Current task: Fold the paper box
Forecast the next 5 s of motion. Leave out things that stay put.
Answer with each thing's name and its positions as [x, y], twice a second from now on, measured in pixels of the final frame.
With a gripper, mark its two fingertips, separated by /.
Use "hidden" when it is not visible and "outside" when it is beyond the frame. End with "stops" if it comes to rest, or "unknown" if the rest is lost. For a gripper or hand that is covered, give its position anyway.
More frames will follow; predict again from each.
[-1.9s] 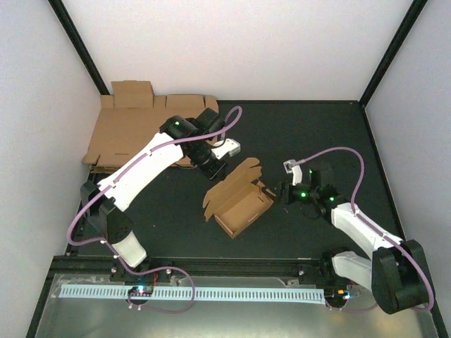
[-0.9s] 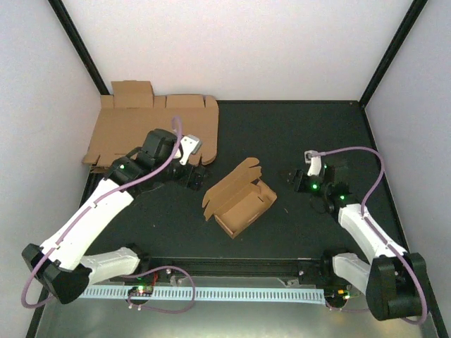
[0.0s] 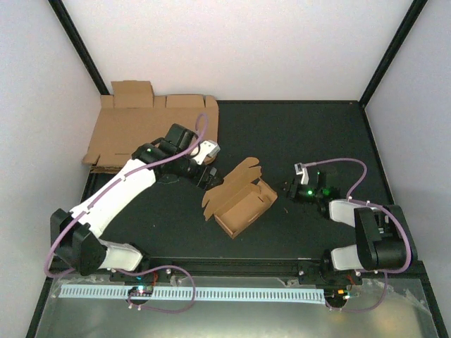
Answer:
robot's left gripper: [207, 172]/[222, 182] [215, 179]/[225, 186] [216, 181]/[226, 187] [220, 183]/[225, 187] [222, 186]/[224, 188] [224, 188]/[224, 188] [221, 186]/[221, 186] [221, 183]/[221, 183] [222, 185]/[222, 185] [221, 184]/[221, 184] [219, 182]/[219, 182]
robot's right gripper: [271, 185]/[277, 188] [270, 185]/[274, 189] [277, 178]/[283, 182] [270, 188]/[274, 192] [265, 189]/[268, 193] [262, 196]/[266, 198] [258, 201]/[265, 200] [258, 203]/[265, 201] [255, 205]/[261, 202] [258, 202]/[261, 201] [257, 199]/[259, 198]

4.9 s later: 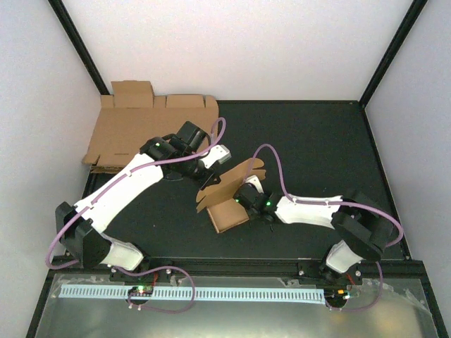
brown cardboard box with lid: [231, 196] [231, 196] [229, 196] [229, 197] [229, 197] [229, 197] [225, 193] [221, 188] [221, 188] [227, 197] [231, 197]
robot's left gripper: [219, 182]/[219, 182] [219, 181]/[219, 182] [209, 172]/[222, 183] [194, 156]/[214, 166] [199, 156]/[215, 157] [201, 164]/[215, 164] [196, 171]/[210, 171] [198, 174]/[209, 173] [212, 176]/[217, 176] [222, 178]/[225, 178] [228, 180]/[231, 179]
robot's right gripper: [257, 199]/[258, 199] [257, 200]/[259, 199] [250, 203]/[259, 198] [249, 200]/[267, 193] [255, 216]/[271, 213] [254, 223]/[264, 222] [249, 209]/[258, 210] [249, 182]/[260, 184] [251, 185]/[260, 187] [248, 189]/[253, 191] [247, 189]/[253, 190]

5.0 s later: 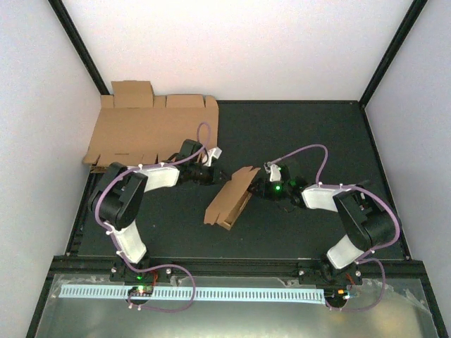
brown cardboard box with lid: [231, 197] [230, 196] [232, 197] [232, 197] [233, 198] [231, 207] [230, 207] [228, 205] [225, 199] [232, 178] [247, 175]
robot's left gripper: [229, 180]/[231, 179] [230, 179]/[234, 178] [217, 167]/[228, 167] [197, 174]/[213, 182] [200, 205]/[217, 213] [193, 209]/[213, 215] [190, 213]/[208, 218] [194, 214]/[203, 216] [197, 214]/[197, 214] [207, 196]/[207, 196] [219, 186]/[219, 186]
robot's right gripper: [248, 189]/[253, 190] [247, 188]/[255, 190] [252, 184]/[263, 183] [249, 170]/[261, 168] [247, 180]/[254, 180] [253, 198]/[262, 197] [254, 187]/[268, 177] [247, 184]/[257, 169] [250, 185]/[260, 172] [263, 178]/[279, 166] [261, 170]/[276, 157]

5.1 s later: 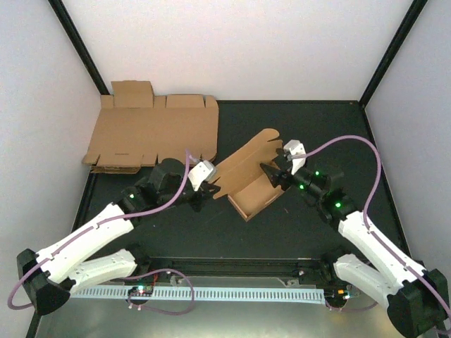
brown cardboard box with lid: [251, 175] [245, 182] [239, 189] [238, 191] [239, 193] [239, 186] [241, 176] [249, 174] [259, 186] [274, 193] [282, 197]
robot's left gripper: [219, 188]/[219, 188] [211, 190]/[211, 190] [201, 194]/[201, 194] [201, 197]/[201, 197] [201, 195]/[201, 195] [205, 177]/[209, 180] [183, 164]/[205, 169] [177, 166]/[200, 170] [181, 159]/[201, 175] [192, 168]/[208, 184] [200, 170]/[216, 182]
robot's right gripper: [261, 164]/[277, 151] [269, 171]/[283, 158] [267, 183]/[279, 167] [268, 182]/[281, 165] [267, 178]/[271, 172] [267, 172]/[267, 171] [268, 172]/[268, 172] [269, 174]/[269, 173] [279, 173]/[281, 172] [277, 177]/[284, 170] [267, 174]/[287, 155]

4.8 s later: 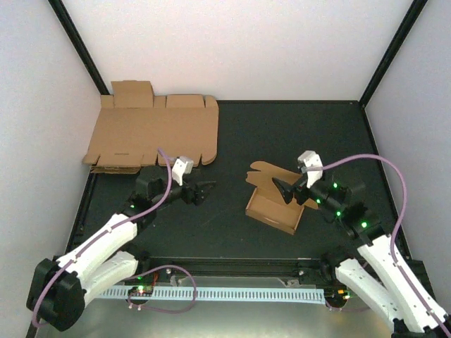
brown cardboard box with lid: [282, 197] [282, 197] [282, 197] [272, 192] [260, 186] [248, 179] [245, 177] stops
robot's left gripper: [200, 172]/[215, 184] [200, 169]/[216, 180] [199, 171]/[214, 182] [199, 170]/[214, 182] [191, 169]/[209, 180] [187, 172]/[205, 182] [185, 173]/[204, 183] [187, 175]/[206, 186] [186, 167]/[207, 175] [190, 165]/[209, 172] [200, 161]/[214, 167]
robot's right gripper: [273, 179]/[295, 160] [263, 167]/[278, 149] [270, 171]/[279, 159] [272, 171]/[276, 165] [259, 163]/[259, 163] [236, 159]/[236, 158] [232, 161]/[234, 146] [257, 167]/[271, 149] [273, 173]/[296, 162] [273, 170]/[292, 163] [274, 164]/[292, 158]

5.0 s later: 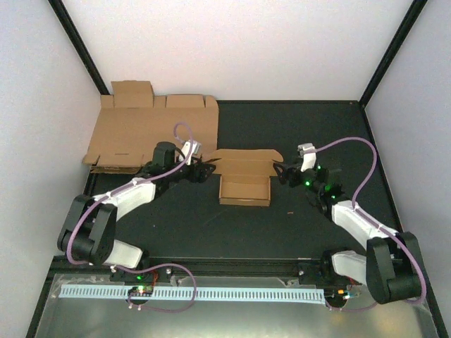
brown cardboard box with lid: [245, 176] [245, 176] [248, 178] [249, 182] [254, 176] stops
robot's left gripper: [201, 161]/[215, 167] [209, 165]/[214, 168] [214, 169]/[217, 171] [219, 175]/[221, 176] [217, 174]/[221, 176] [210, 171]/[220, 175] [212, 158]/[224, 165] [219, 156]/[228, 163] [215, 164]/[224, 172] [204, 159]/[215, 163] [220, 147]/[226, 155]
robot's right gripper: [274, 164]/[292, 158] [270, 167]/[283, 161] [270, 170]/[281, 165] [269, 173]/[280, 168] [271, 174]/[290, 167] [277, 168]/[299, 162] [276, 174]/[295, 169] [275, 178]/[292, 175] [276, 180]/[288, 177] stops

